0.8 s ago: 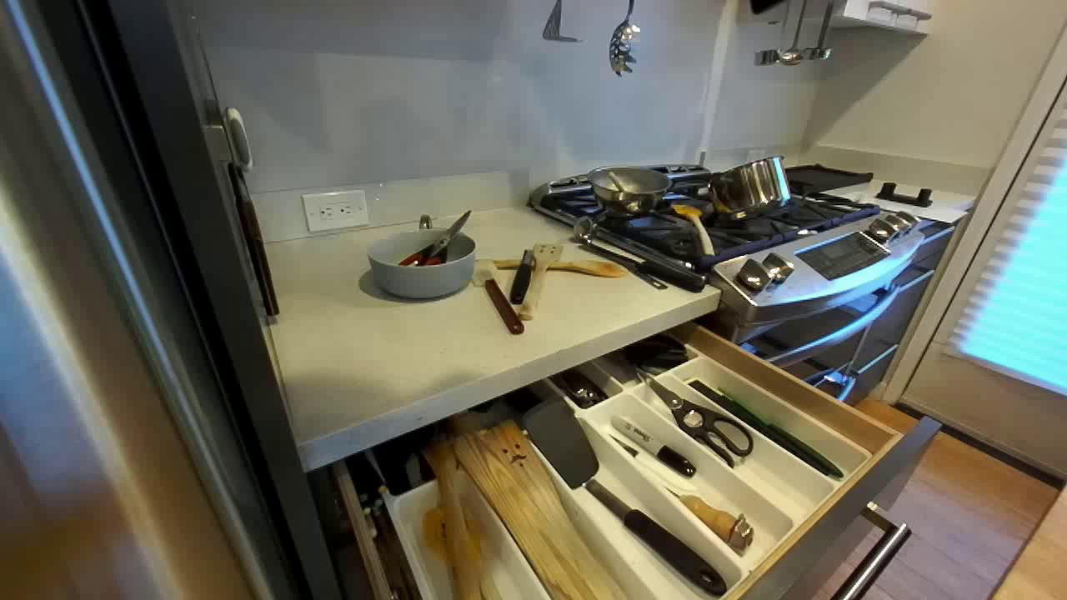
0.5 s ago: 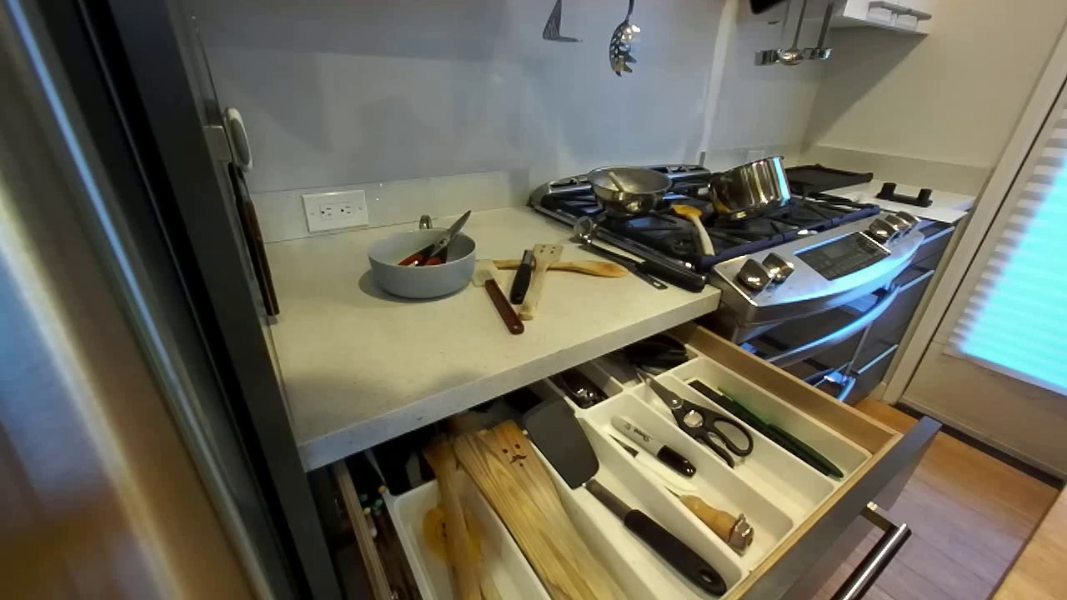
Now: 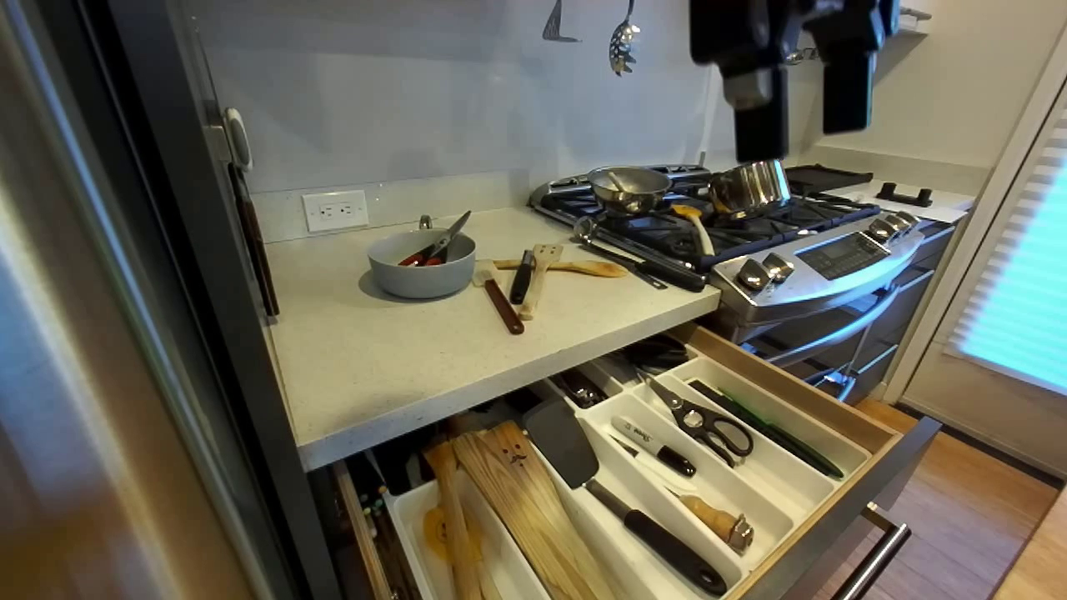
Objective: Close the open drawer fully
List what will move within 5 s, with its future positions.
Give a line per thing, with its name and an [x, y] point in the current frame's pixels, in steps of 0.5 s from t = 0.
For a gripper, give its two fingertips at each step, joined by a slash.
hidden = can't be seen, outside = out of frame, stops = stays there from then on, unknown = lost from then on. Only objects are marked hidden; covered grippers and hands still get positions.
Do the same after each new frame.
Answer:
gripper: [843, 128]/[768, 156] [890, 293]/[835, 314] [875, 283]/[821, 318] [891, 361]/[850, 390] [960, 426]/[921, 468] [938, 428]/[900, 471] [903, 490]/[880, 543] [875, 512]/[854, 569] [880, 528]/[850, 586] [914, 553]/outside [884, 518]/[849, 583]

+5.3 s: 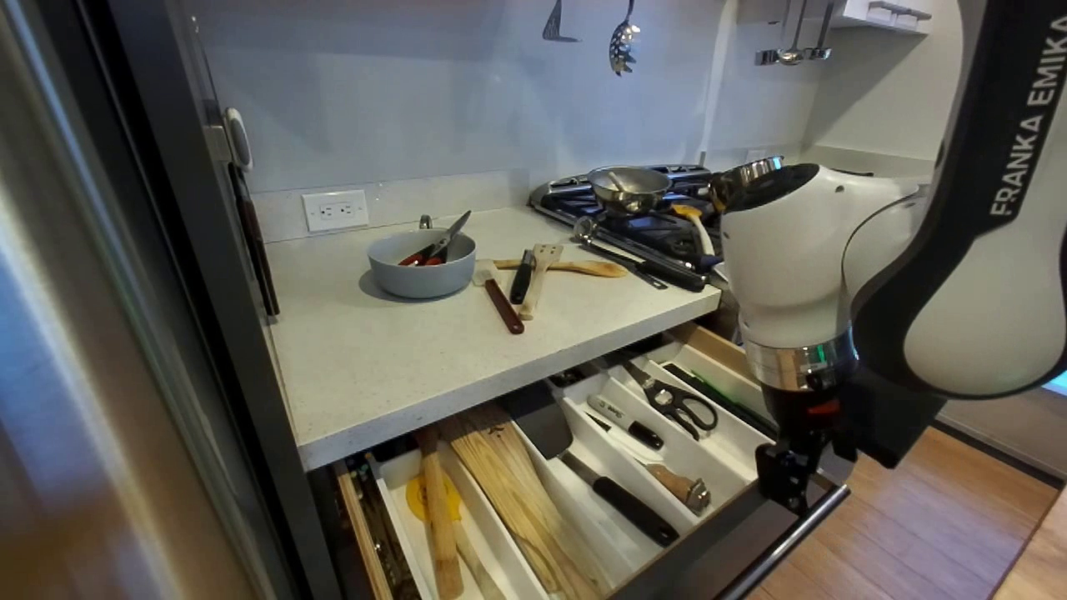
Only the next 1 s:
dark gray utensil drawer: [597, 472] [562, 451] [527, 430]
gripper: [840, 459]/[798, 512] [779, 355]/[731, 387] [801, 422]/[751, 455]

